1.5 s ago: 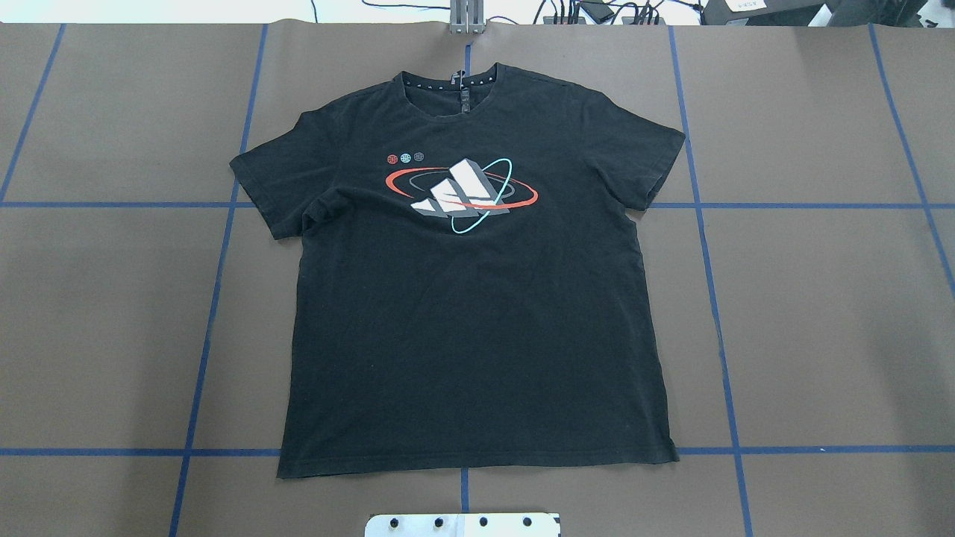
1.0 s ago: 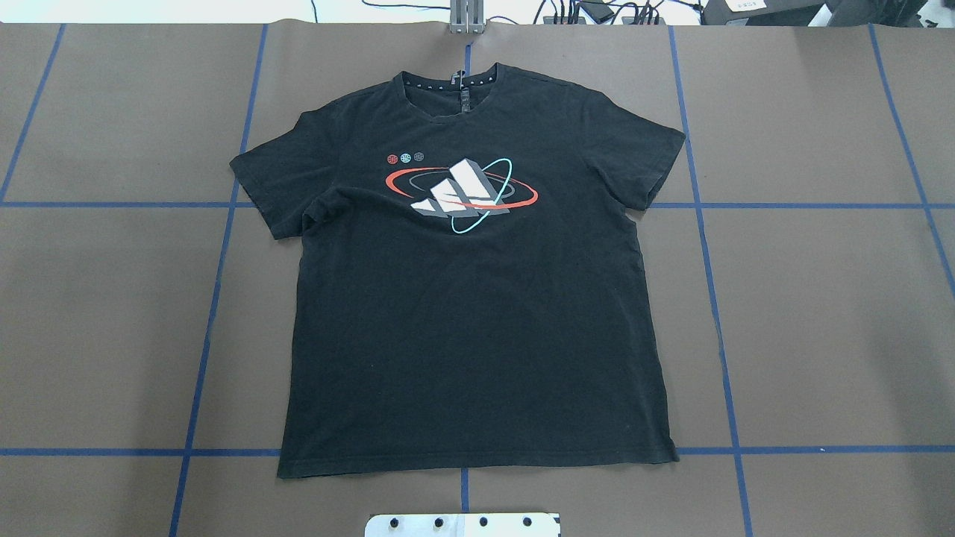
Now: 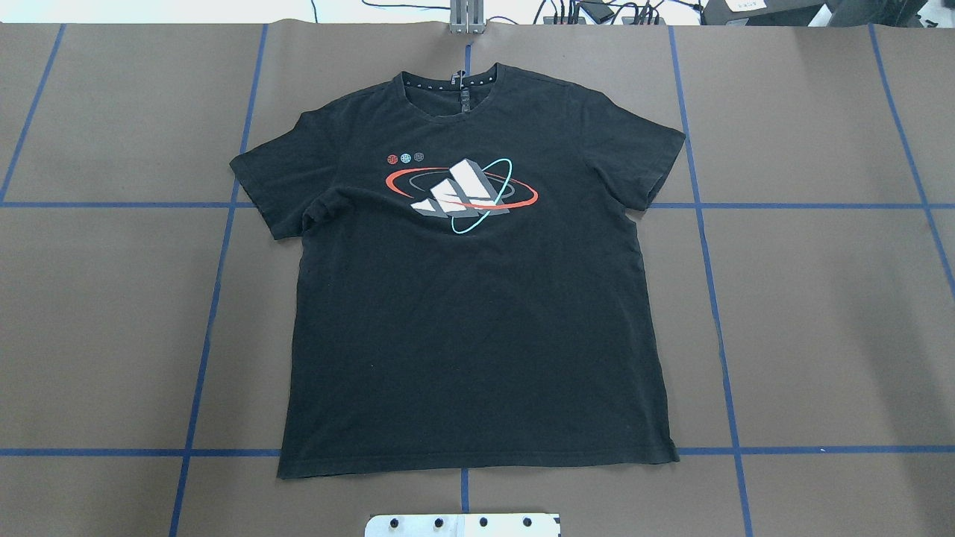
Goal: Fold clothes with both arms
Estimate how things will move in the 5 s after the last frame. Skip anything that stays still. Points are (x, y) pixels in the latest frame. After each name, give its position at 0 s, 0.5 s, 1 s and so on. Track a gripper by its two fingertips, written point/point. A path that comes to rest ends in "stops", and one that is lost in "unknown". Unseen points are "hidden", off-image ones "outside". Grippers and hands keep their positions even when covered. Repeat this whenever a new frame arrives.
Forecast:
robot's left gripper: outside outside outside outside outside/(12, 128) outside/(20, 124) outside/(36, 117) stops
robot's right gripper: outside outside outside outside (853, 137)/(904, 133) (725, 143)/(770, 147) (670, 136)/(708, 142) (656, 133)/(691, 138) (663, 137)/(689, 140) (674, 136)/(674, 136) (660, 119)/(660, 119)

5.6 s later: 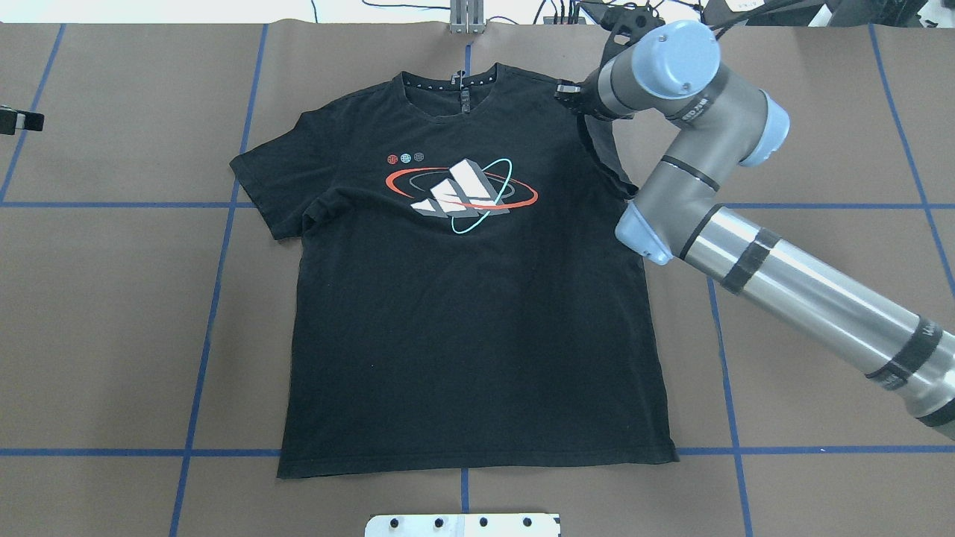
robot's left gripper: outside/(39, 122) outside/(39, 121) outside/(42, 122) outside/(43, 124) (10, 95)/(61, 111) (93, 90)/(146, 91) (180, 129)/(227, 123) (202, 148)/(248, 143) (233, 162)/(262, 162) (233, 160)/(260, 162) (226, 148)/(252, 151)
robot's right gripper: (574, 110)/(575, 110) (541, 122)/(541, 122) (520, 124)/(521, 124) (513, 122)/(519, 123) (508, 106)/(553, 117) (608, 126)/(662, 129) (757, 164)/(815, 159) (817, 178)/(877, 168) stops

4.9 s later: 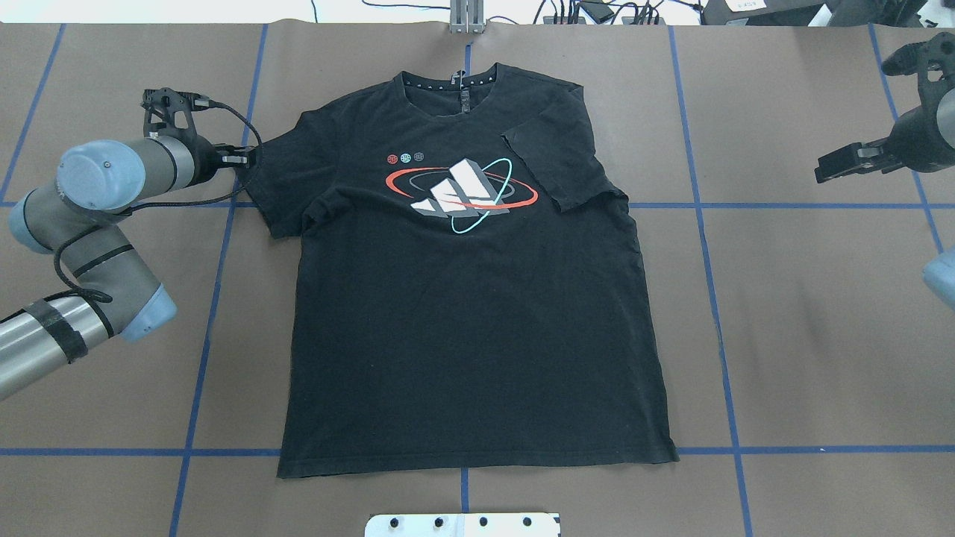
robot's left gripper: (227, 149)/(254, 152) (223, 152)/(249, 155) (223, 155)/(247, 158) (225, 156)/(246, 159) (228, 157)/(243, 159) (229, 158)/(243, 159) (233, 158)/(242, 159) (239, 157)/(239, 157) (258, 140)/(258, 140) (313, 115)/(313, 115) (394, 138)/(394, 138)

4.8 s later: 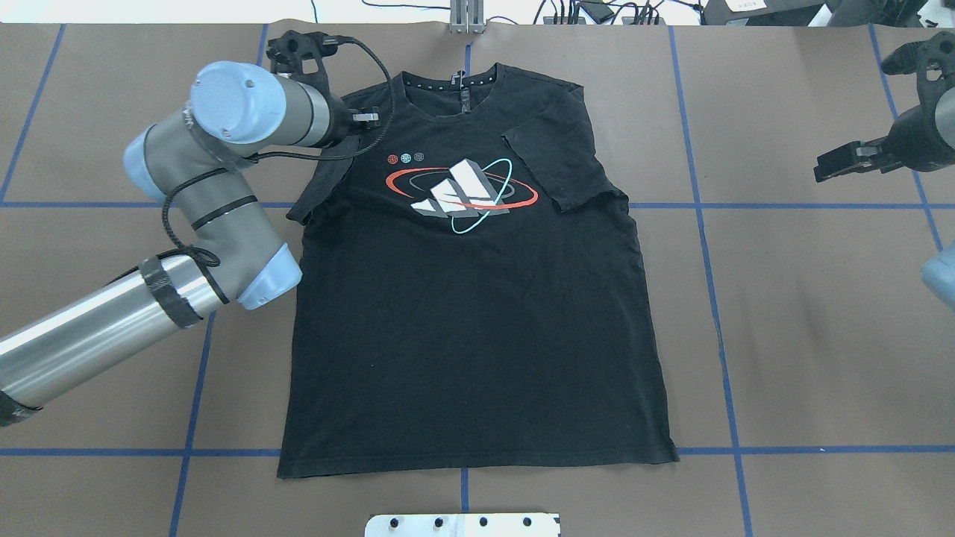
robot's left gripper: (365, 127)/(365, 127) (402, 144)/(404, 144) (379, 131)/(420, 128) (306, 162)/(362, 162) (282, 246)/(338, 243) (289, 352)/(345, 349) (278, 417)/(334, 416) (269, 462)/(326, 462) (270, 476)/(323, 476) (280, 478)/(320, 478) (288, 477)/(310, 477)
robot's right gripper: (819, 175)/(880, 166) (819, 174)/(879, 165) (814, 167)/(875, 162) (786, 188)/(849, 195) (721, 271)/(786, 281) (685, 340)/(750, 349) (677, 353)/(741, 362) stops

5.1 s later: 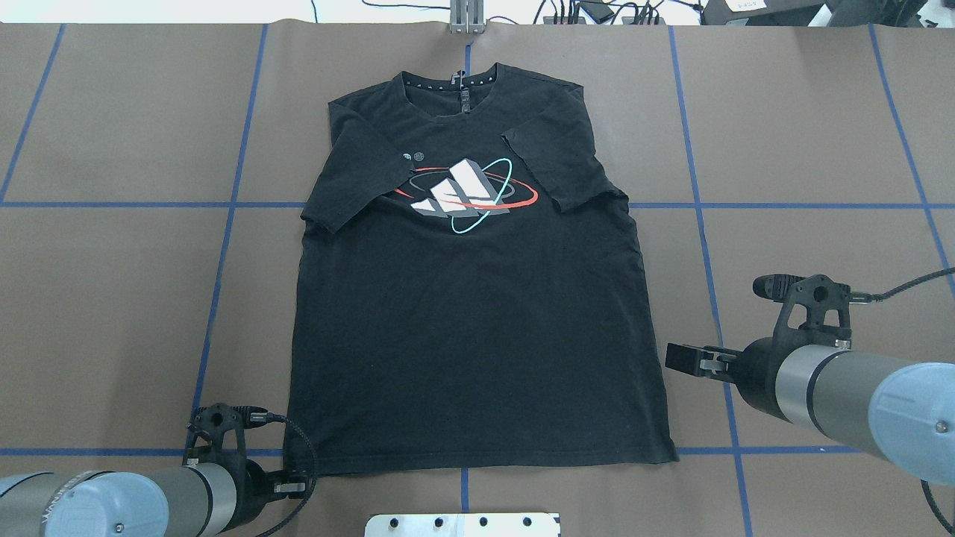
robot's left gripper: (288, 477)/(310, 477) (287, 475)/(308, 475) (286, 474)/(307, 474) (287, 473)/(305, 473) (286, 473)/(297, 473) (287, 471)/(288, 471) (295, 471)/(295, 471) (297, 469)/(297, 469) (299, 464)/(299, 464) stops
robot's right gripper: (672, 352)/(737, 360) (672, 351)/(737, 360) (671, 351)/(736, 360) (671, 352)/(735, 361) (670, 352)/(734, 361) (672, 352)/(737, 361) (670, 364)/(735, 371) (656, 396)/(719, 403) (647, 425)/(705, 435) (651, 438)/(703, 446) (655, 451)/(686, 454)

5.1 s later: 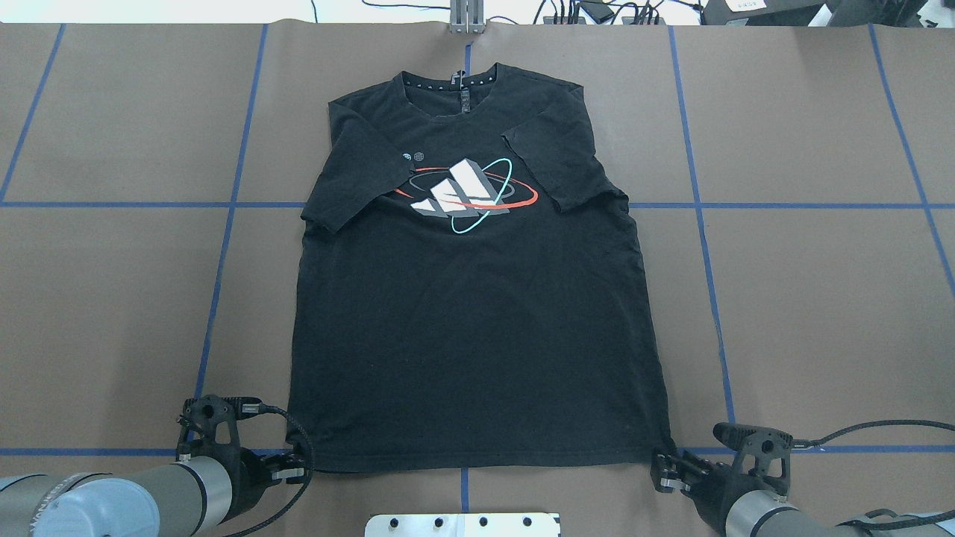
black printed T-shirt: (472, 282) (472, 282) (472, 282) (475, 280) (482, 310) (488, 365) (487, 339) (487, 312) (486, 287) (486, 272) (488, 265)
robot's left gripper: (299, 457)/(299, 457) (299, 457)/(299, 457) (301, 456)/(302, 456) (294, 440)/(294, 440) (254, 427)/(254, 427) (236, 518)/(236, 518) (255, 497)/(255, 497) (300, 346)/(300, 346) (309, 232)/(309, 232) (308, 178)/(308, 178) (328, 155)/(329, 155)
robot's right gripper: (656, 452)/(685, 455) (666, 457)/(668, 458) (664, 455)/(666, 455) (673, 435)/(674, 436) (726, 449)/(728, 449) outside (726, 516)/(729, 516) (722, 419)/(724, 419) (704, 352)/(706, 352) (696, 300)/(698, 300) (672, 238)/(674, 239)

